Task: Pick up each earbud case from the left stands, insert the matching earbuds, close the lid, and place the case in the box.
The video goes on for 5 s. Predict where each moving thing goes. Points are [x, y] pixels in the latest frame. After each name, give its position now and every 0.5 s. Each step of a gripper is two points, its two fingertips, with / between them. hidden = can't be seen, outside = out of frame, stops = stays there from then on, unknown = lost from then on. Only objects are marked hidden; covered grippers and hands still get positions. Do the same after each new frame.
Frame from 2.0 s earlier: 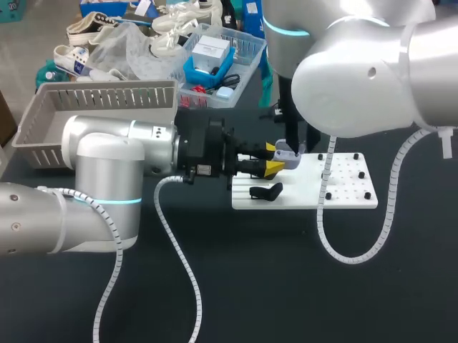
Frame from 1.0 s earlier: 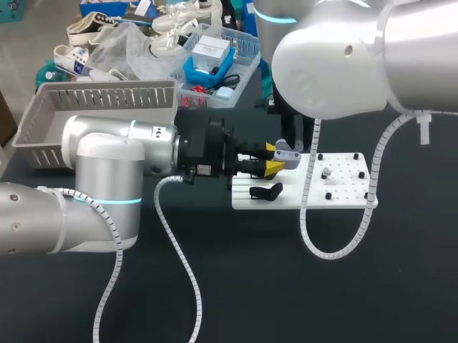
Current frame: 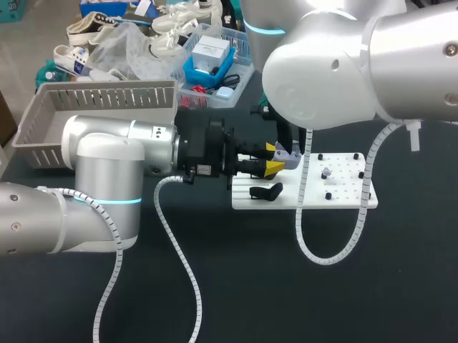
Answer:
lavender earbud: [296, 149] [295, 151] [295, 152] [294, 154] [294, 154] [294, 154] [293, 155] [291, 155] stops
robot's right gripper: [295, 151]/[303, 152] [294, 153]/[302, 153] [294, 154]/[302, 154] [288, 154]/[305, 155] [286, 137]/[310, 139] [318, 139]/[341, 144] [332, 149]/[359, 159] [332, 153]/[355, 163] [324, 158]/[349, 167] [322, 166]/[341, 174] [322, 172]/[338, 179]

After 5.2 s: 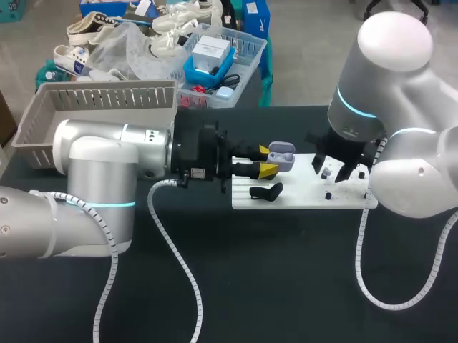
lavender earbud: [326, 172] [326, 172] [326, 172] [326, 172] [326, 171] [333, 157] [339, 148] hidden hidden [303, 138] [290, 141]
robot's right gripper: [321, 173]/[337, 179] [323, 173]/[334, 178] [323, 173]/[332, 177] [325, 174]/[331, 177] [325, 172]/[331, 175] [333, 161]/[339, 163] [338, 140]/[345, 142] [320, 125]/[327, 126] [312, 131]/[319, 131] [299, 135]/[306, 135] [287, 140]/[294, 139]

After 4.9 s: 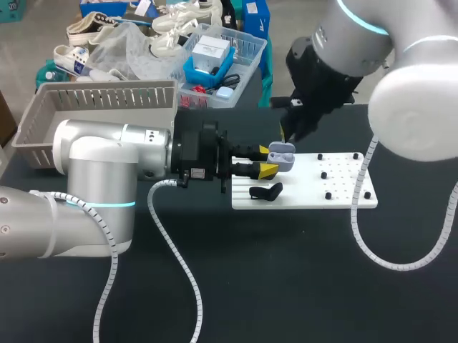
lavender earbud: [291, 141] [286, 144] [286, 145] [284, 147] [281, 150] [281, 152] [279, 153] [279, 154] [278, 155] stops
robot's right gripper: [288, 138]/[295, 138] [282, 142]/[289, 141] [282, 143]/[289, 142] [281, 146]/[288, 145] [278, 149]/[285, 148] [278, 150]/[285, 149] [276, 151]/[283, 151] [276, 152]/[282, 151] [276, 154]/[283, 153] [269, 153]/[286, 151] [271, 142]/[302, 139]

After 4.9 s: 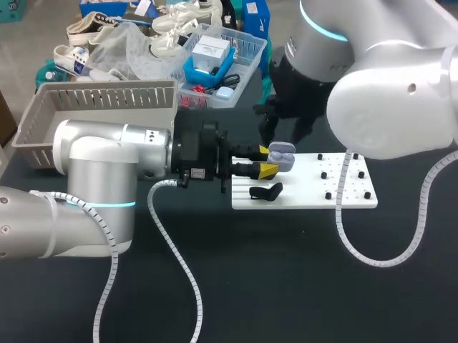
robot's right gripper: [269, 144]/[294, 141] [275, 134]/[321, 138] [288, 138]/[333, 144] [288, 144]/[333, 149] [290, 136]/[336, 142] [280, 142]/[324, 136] [279, 147]/[314, 130] [275, 151]/[310, 134] [274, 148]/[307, 129] [279, 153]/[294, 121] [291, 160]/[290, 132]

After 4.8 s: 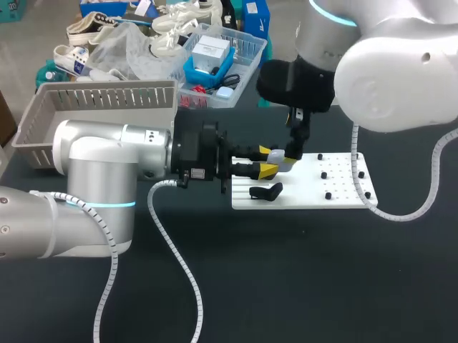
lavender earbud case: [281, 161] [281, 161] [281, 161] [281, 161] [280, 161] [280, 160] [279, 159] [280, 160] [265, 154] [250, 148] [235, 142]
robot's left gripper: [276, 158]/[277, 168] [276, 158]/[277, 168] [276, 158]/[277, 168] [276, 158]/[277, 168] [276, 158]/[277, 167] [275, 153]/[276, 171] [277, 146]/[280, 180] [278, 157]/[279, 167] [279, 158]/[279, 168] [264, 154]/[265, 164] [232, 141]/[234, 151]
robot's right gripper: [289, 162]/[290, 128] [289, 157]/[289, 139] [289, 162]/[289, 146] [289, 164]/[289, 149] [287, 163]/[287, 154] [287, 162]/[286, 154] [286, 161]/[286, 153] [287, 162]/[287, 154] [287, 170]/[286, 150] [289, 175]/[291, 141] [291, 174]/[295, 141]

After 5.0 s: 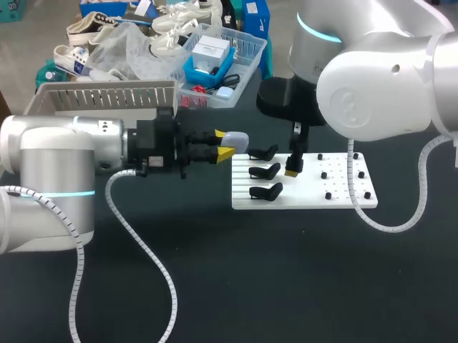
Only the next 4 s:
lavender earbud case: [235, 142] [202, 138] [170, 133] [143, 126] [128, 118] [127, 123] [133, 141] hidden hidden
robot's left gripper: [232, 141]/[234, 151] [194, 133]/[197, 142] [162, 131]/[166, 138] [132, 131]/[137, 137] [122, 119]/[128, 125] [119, 120]/[126, 126] [118, 107]/[138, 123] [142, 90]/[165, 117] [166, 97]/[182, 130]
robot's right gripper: [291, 174]/[295, 141] [296, 173]/[304, 140] [297, 176]/[305, 143] [296, 179]/[304, 146] [293, 181]/[302, 148] [292, 183]/[303, 150] [287, 177]/[300, 144] [292, 157]/[322, 132] [300, 158]/[336, 140]

